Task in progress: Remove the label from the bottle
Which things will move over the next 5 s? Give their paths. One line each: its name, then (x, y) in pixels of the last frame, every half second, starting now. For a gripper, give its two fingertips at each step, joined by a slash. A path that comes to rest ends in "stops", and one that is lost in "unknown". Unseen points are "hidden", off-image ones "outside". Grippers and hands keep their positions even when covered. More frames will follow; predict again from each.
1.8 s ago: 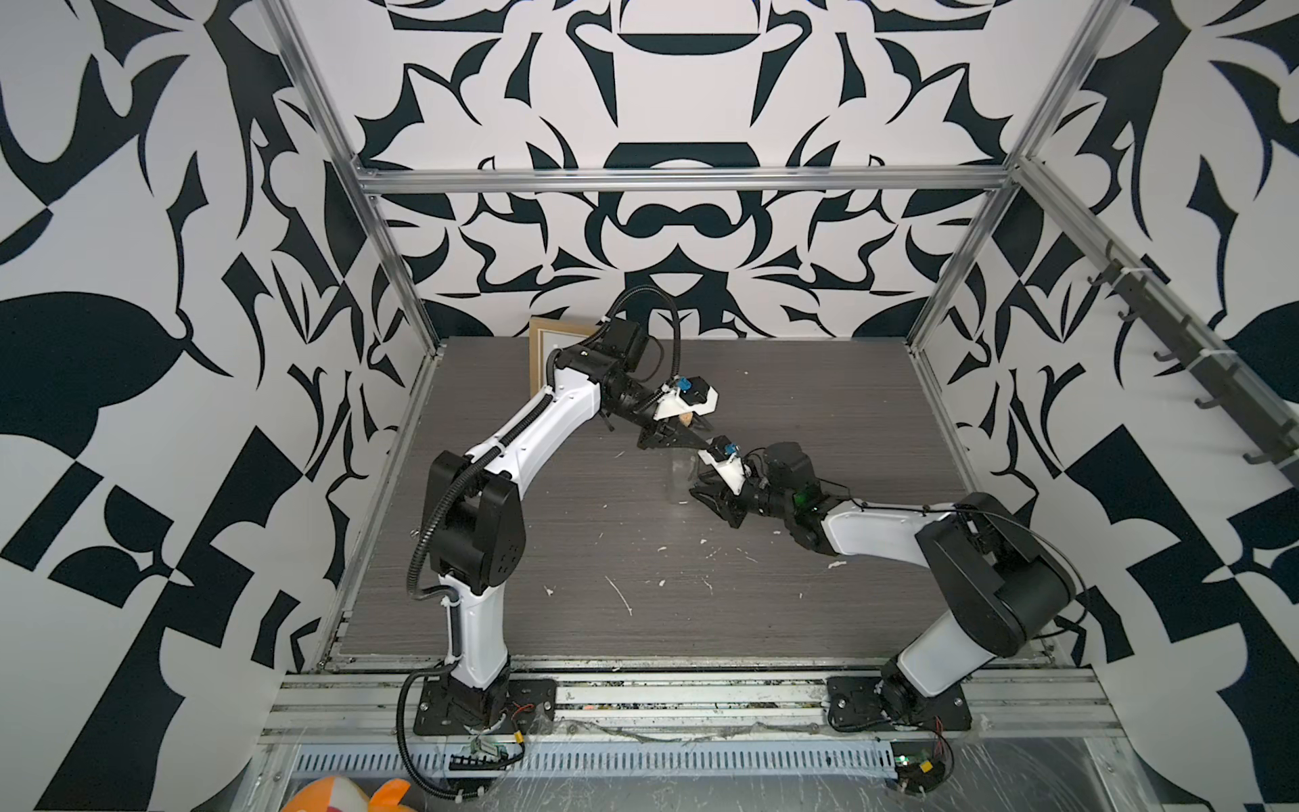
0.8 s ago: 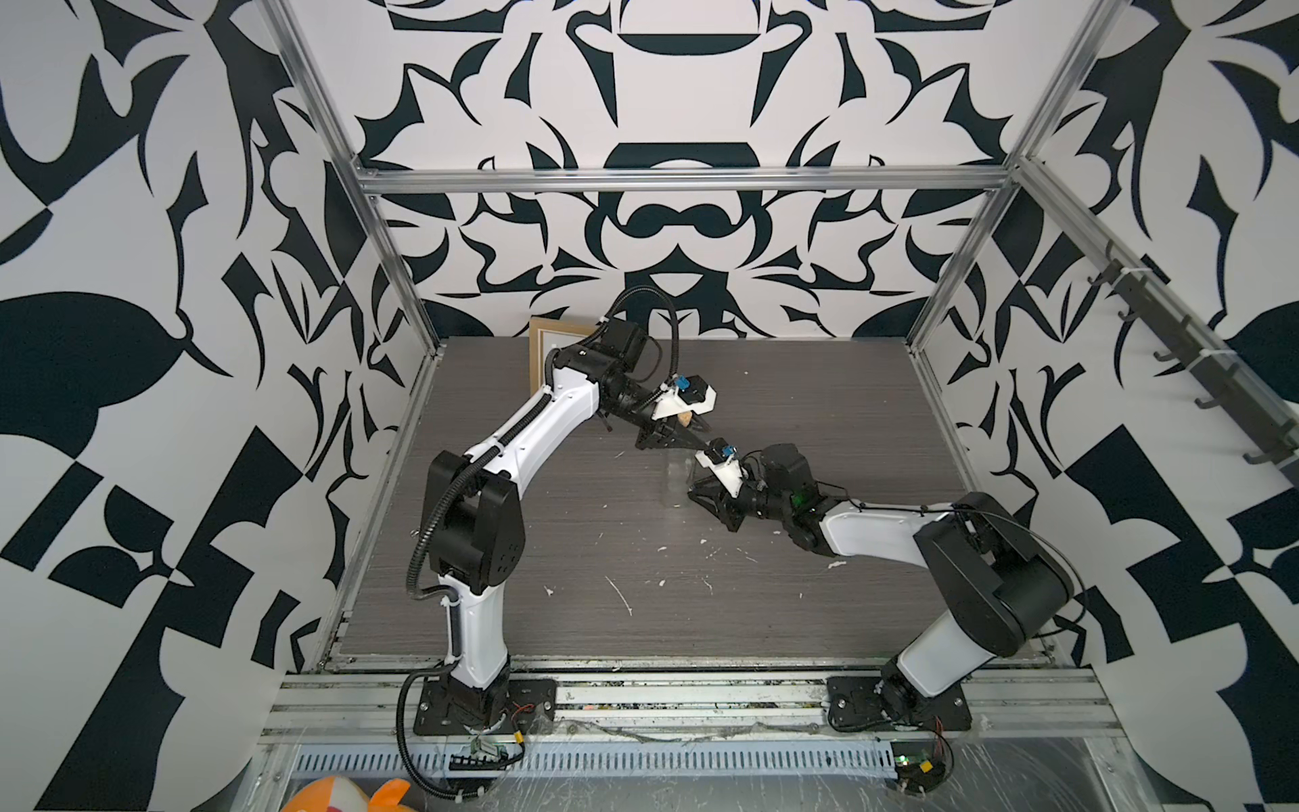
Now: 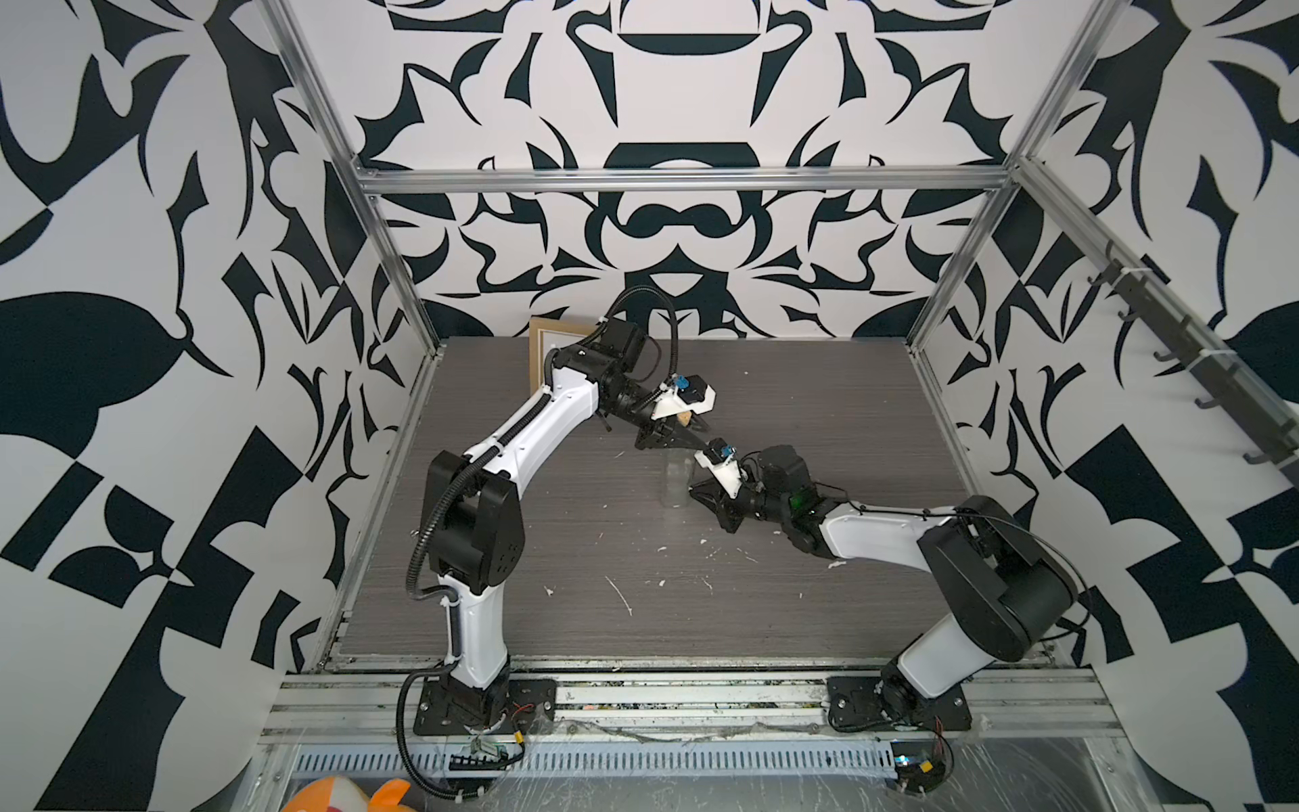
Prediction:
right gripper: (686, 491)/(690, 485) (687, 491)/(692, 485) (690, 491)/(695, 485) (696, 490)/(700, 484) (702, 489)/(706, 483) (707, 486)/(709, 482) (711, 483)/(713, 479) (716, 480)/(718, 476) stops

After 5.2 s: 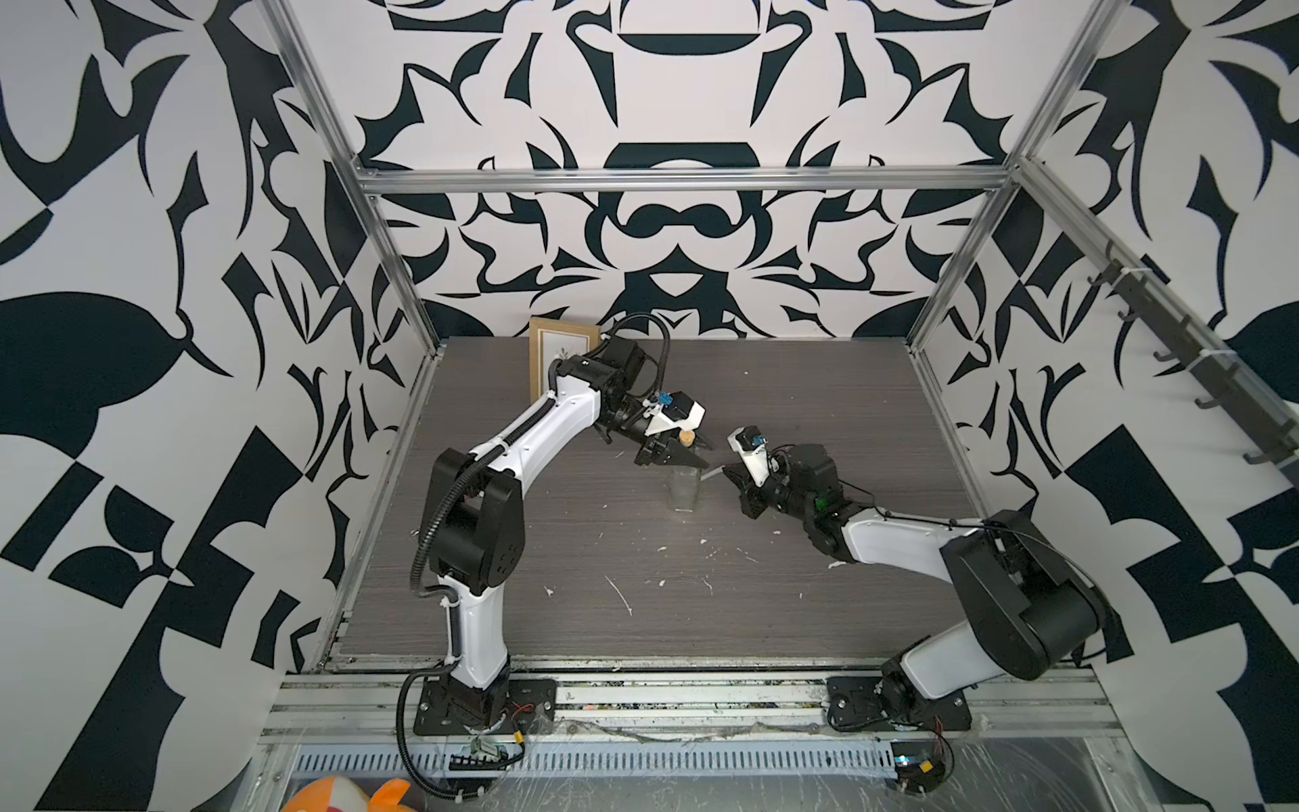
small pale label: (710, 473) (714, 468) (719, 464) (723, 459) (745, 447) (770, 452) (781, 472) (783, 477) (790, 481) (806, 489) (842, 514)
left gripper: (708, 465)/(714, 449) (712, 470)/(718, 453) (715, 474)/(721, 458) (718, 479)/(725, 463) (721, 484)/(727, 466) (719, 497)/(729, 466) (717, 517)/(731, 465) (710, 504)/(721, 453) (693, 495)/(696, 436) (677, 494)/(668, 424) (680, 490)/(654, 423)
right gripper: (721, 471)/(725, 467) (724, 468)/(728, 464) (727, 464)/(731, 460) (731, 461)/(735, 457) (745, 451)/(751, 447) (764, 459)/(772, 455) (776, 479)/(783, 474) (779, 486)/(786, 479) (785, 486)/(791, 480) (802, 490)/(807, 485) (836, 512)/(844, 512)

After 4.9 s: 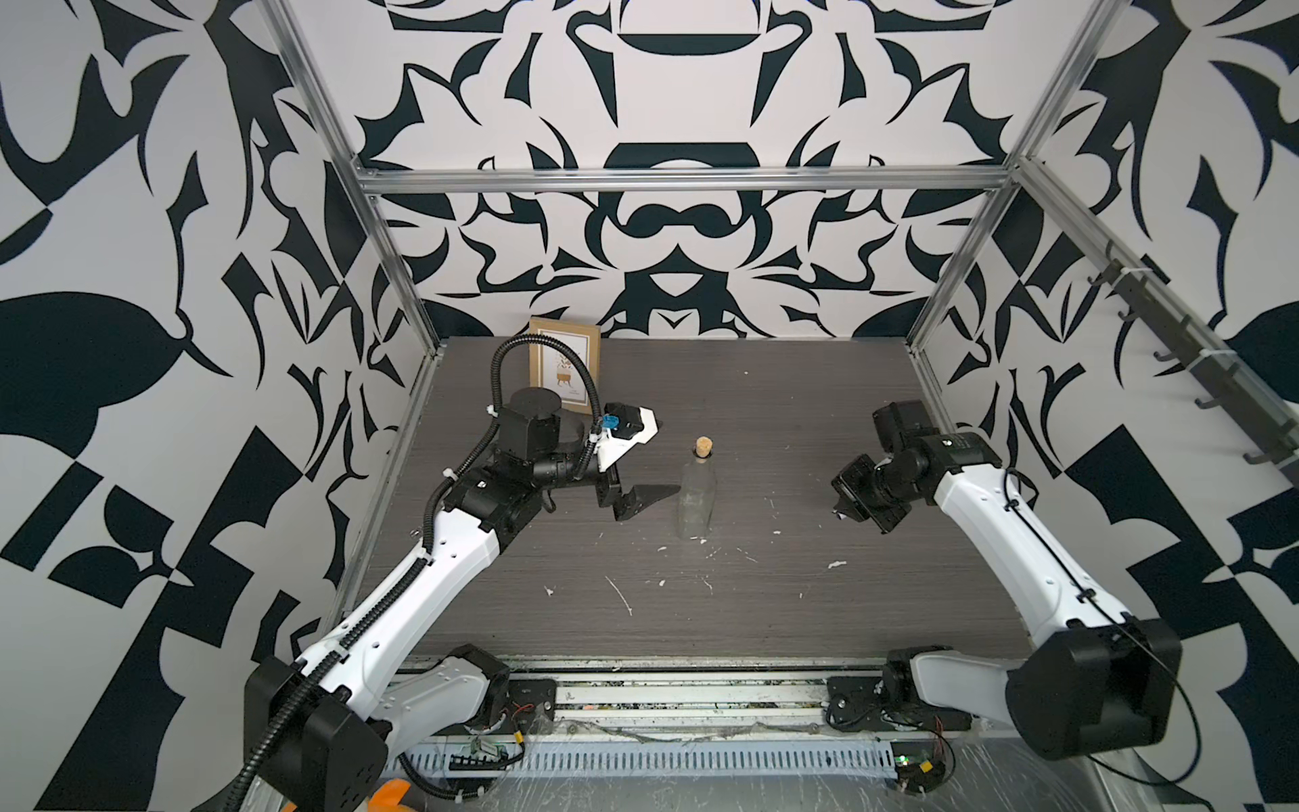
left gripper: (680, 489)/(654, 422) (682, 491)/(654, 426) (686, 495)/(658, 430) (688, 497)/(660, 432) (688, 497)/(660, 432) (688, 497)/(660, 432) (689, 497)/(662, 432) (691, 500)/(666, 434) (689, 501)/(665, 436) (671, 476)/(642, 423) (657, 457)/(623, 413)
right gripper: (834, 510)/(842, 510) (842, 524)/(850, 524) (822, 520)/(830, 520) (818, 518)/(826, 518) (812, 507)/(826, 516) (808, 503)/(826, 516) (789, 486)/(807, 497) (784, 469)/(802, 479) (802, 454)/(819, 462) (826, 441)/(833, 436) (809, 467)/(826, 474)

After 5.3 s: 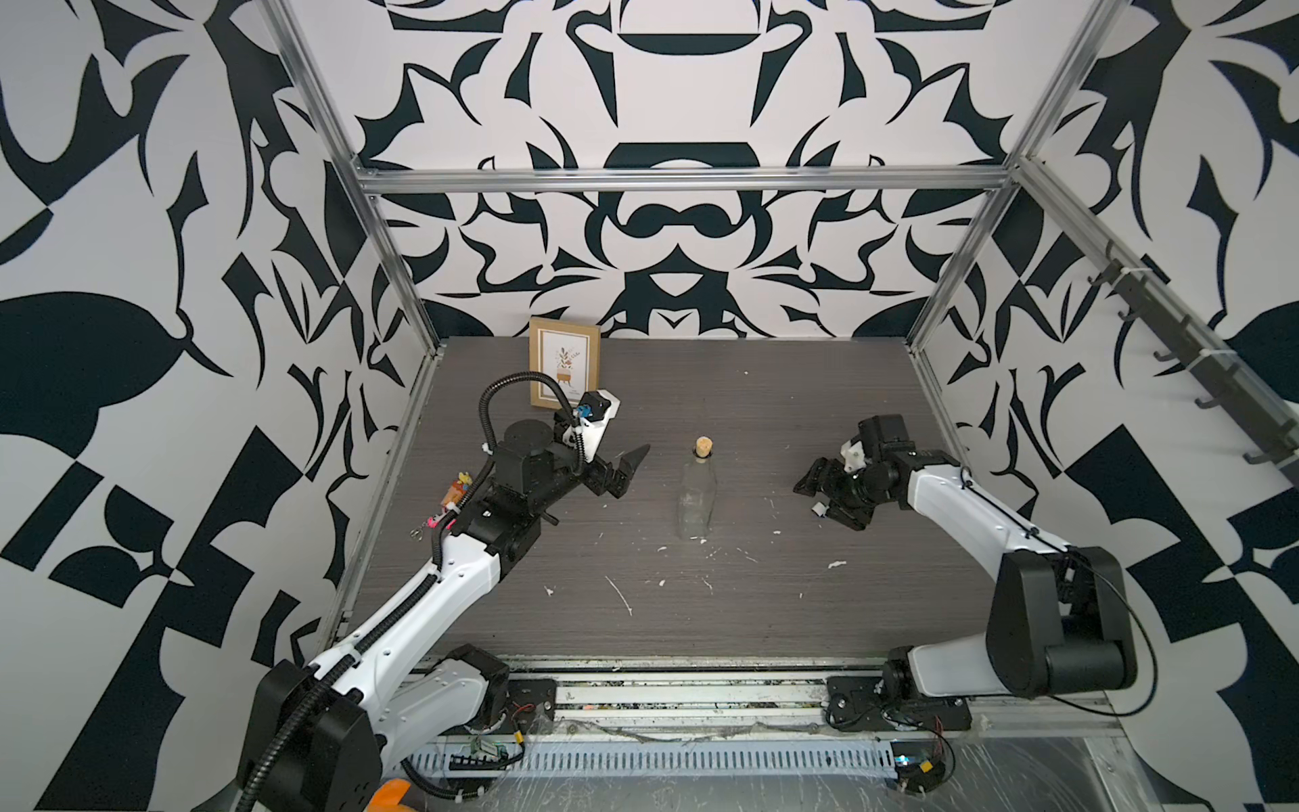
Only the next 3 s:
left gripper: (649, 447)/(613, 408) (623, 435)/(585, 412) (569, 440)/(542, 438) (544, 455)/(523, 462) (555, 462)/(534, 468) (565, 466)/(543, 472) (566, 471)/(544, 477)
right gripper: (794, 489)/(818, 507) (802, 481)/(821, 493) (839, 471)/(854, 458) (850, 488)/(861, 459) (829, 499)/(837, 469) (821, 501)/(829, 468) (828, 505)/(840, 473)

